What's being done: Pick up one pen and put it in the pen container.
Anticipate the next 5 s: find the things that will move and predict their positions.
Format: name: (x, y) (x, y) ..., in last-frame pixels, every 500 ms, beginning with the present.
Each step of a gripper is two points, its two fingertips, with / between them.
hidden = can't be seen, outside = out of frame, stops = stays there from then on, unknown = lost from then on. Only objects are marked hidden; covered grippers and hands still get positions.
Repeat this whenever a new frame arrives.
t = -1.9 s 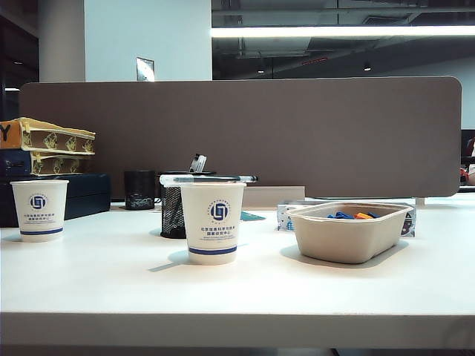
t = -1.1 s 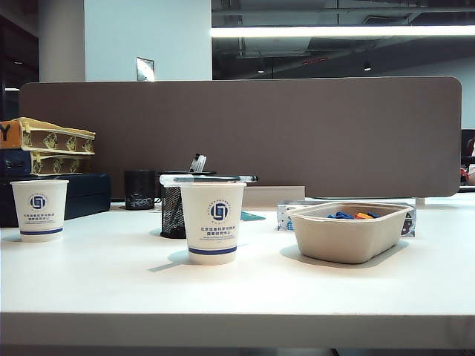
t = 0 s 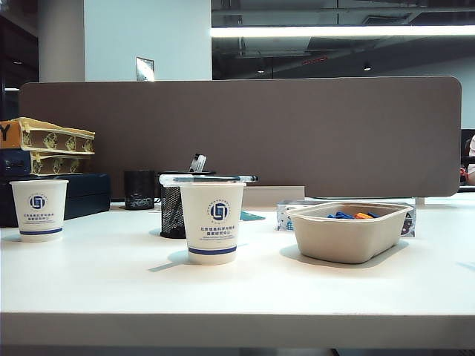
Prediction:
robot's left gripper: (4, 5)/(8, 2) (30, 33)/(33, 29) (58, 60)/(60, 55) (70, 82)/(75, 74) (74, 91)/(81, 80) (91, 105)/(102, 88) (118, 116)/(137, 87) (118, 135)/(137, 111) (116, 140)/(135, 120) (121, 138)/(138, 122) (130, 147)/(148, 134)
robot's right gripper: outside (403, 73)/(408, 78) (353, 82)/(365, 93) (347, 97)/(358, 108) (330, 110)/(340, 123) (304, 99)/(312, 112) (298, 107)/(308, 124) (262, 116)/(274, 138) (259, 141)/(271, 163) (254, 148)/(267, 174) (252, 147)/(265, 173)

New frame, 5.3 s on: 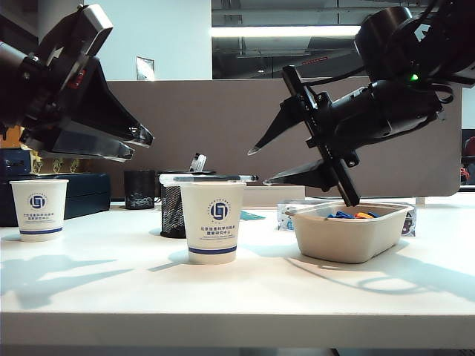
clear capped black pen: (209, 179) (208, 179) (206, 179) (204, 179) (204, 179) (204, 179) (199, 179) stops
robot's right gripper: (252, 151)/(265, 178) (246, 163)/(258, 190) (239, 154)/(251, 180) (229, 162)/(241, 188) (230, 164)/(238, 184) (228, 167)/(236, 187) (218, 158)/(223, 171) (218, 160)/(222, 171) (218, 170)/(224, 185) (218, 169)/(223, 184) (212, 160)/(217, 175)

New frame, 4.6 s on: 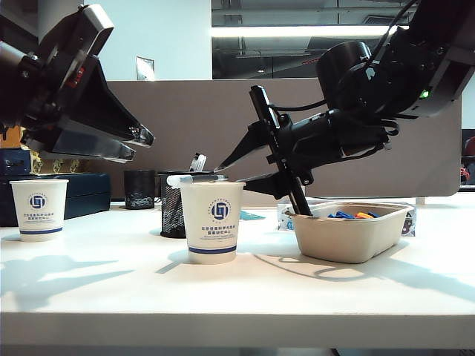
blue cross-shaped toy piece: hidden hidden hidden hidden hidden hidden (325, 218) (312, 188) (312, 180) (315, 177) (326, 170)
robot's left gripper: (131, 154)/(149, 140) (132, 154)/(149, 140) (135, 153)/(151, 137) (135, 153)/(151, 137) (139, 149)/(154, 130) (162, 152)/(184, 143) (162, 132)/(186, 125) (163, 141)/(187, 134) (163, 141)/(187, 134) (169, 139)/(194, 128) (172, 154)/(197, 144)
robot's right gripper: (217, 168)/(223, 183) (212, 162)/(217, 177) (211, 170)/(216, 185) (206, 166)/(211, 181) (206, 165)/(211, 180) (218, 164)/(226, 184) (249, 161)/(256, 182) (238, 126)/(245, 150) (238, 121)/(245, 146) (239, 121)/(246, 144) (260, 116)/(268, 138)

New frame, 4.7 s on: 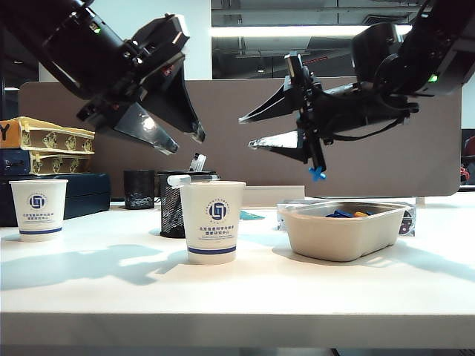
clear capped black pen: (194, 179) (194, 179) (194, 179) (194, 179) (194, 179) (194, 179) (194, 179) (190, 179) (191, 179) (192, 179) (199, 157)
white paper cup with blue logo: (212, 222) (212, 222) (212, 222) (212, 222) (212, 222) (212, 222) (212, 222) (218, 223) (224, 224) stops
blue cross-shaped toy piece: (317, 174) (333, 168) (343, 165) (345, 168) (346, 170) stops
robot's left gripper: (174, 148)/(199, 137) (169, 156)/(195, 147) (178, 151)/(204, 146) (167, 161)/(193, 157) (175, 170)/(202, 166) (179, 168)/(206, 163) (183, 180)/(210, 173) (191, 186)/(205, 183) (199, 182)/(202, 181) (199, 182)/(202, 181) (207, 160)/(209, 160)
robot's right gripper: (243, 119)/(251, 141) (266, 111)/(274, 131) (266, 118)/(275, 139) (268, 120)/(276, 140) (268, 123)/(277, 143) stops

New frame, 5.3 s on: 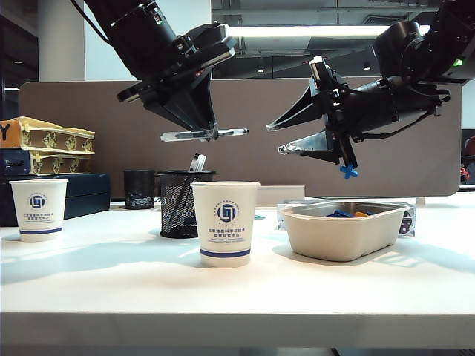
clear capped black pen: (205, 135) (206, 122) (214, 101) (234, 90) (233, 91) (235, 98) (224, 94) (224, 81) (227, 74) (232, 73) (234, 84)
blue cross-shaped toy piece: (349, 171) (347, 172) (329, 147) (320, 145) (317, 140) (316, 139) (316, 134) (313, 114) (313, 98) (317, 88) (320, 88)
robot's left gripper: (211, 136)/(214, 136) (210, 124)/(212, 123) (218, 101)/(220, 101) (238, 91)/(241, 90) (241, 90)/(243, 89) (236, 92)/(248, 88) (206, 98)/(223, 93) (166, 72)/(182, 68) (144, 62)/(164, 58) (134, 62)/(156, 57) (124, 50)/(148, 45)
robot's right gripper: (270, 126)/(279, 146) (269, 123)/(278, 145) (263, 80)/(267, 106) (255, 76)/(259, 102) (255, 75)/(256, 88) (255, 78)/(256, 84) (255, 74)/(255, 77) (253, 58)/(254, 61) (253, 50)/(253, 53) (254, 44)/(254, 47) (255, 52)/(256, 54)

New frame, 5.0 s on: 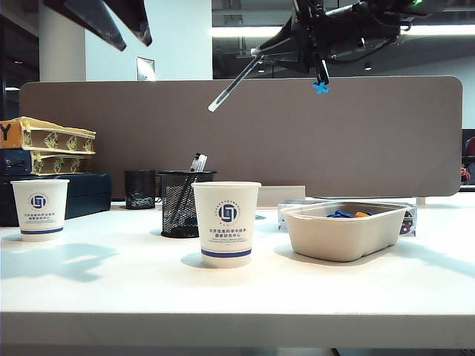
clear capped black pen: (235, 83) (221, 102) (205, 112) (199, 132) (201, 159) (202, 172) (200, 182) (200, 186) stops
blue cross-shaped toy piece: (321, 88) (306, 99) (288, 102) (280, 116) (280, 138) (280, 148) (275, 160) (273, 156) (278, 120) (303, 81) (323, 39)
robot's left gripper: (125, 48)/(148, 44) (120, 73)/(145, 71) (93, 96)/(118, 94) (95, 90)/(120, 88) (95, 90)/(121, 87) (97, 87)/(122, 84) (97, 87)/(122, 84) (97, 87)/(122, 84) (92, 66)/(117, 62) (75, 51)/(100, 46) (59, 25)/(85, 19)
robot's right gripper: (255, 52)/(256, 54) (241, 63)/(242, 66) (214, 79)/(215, 81) (211, 101)/(213, 103) (212, 132)/(213, 133) (211, 133)/(215, 137) (204, 145)/(209, 150) (201, 141)/(208, 146) (205, 105)/(213, 111) (228, 68)/(236, 75) (244, 31)/(252, 38)

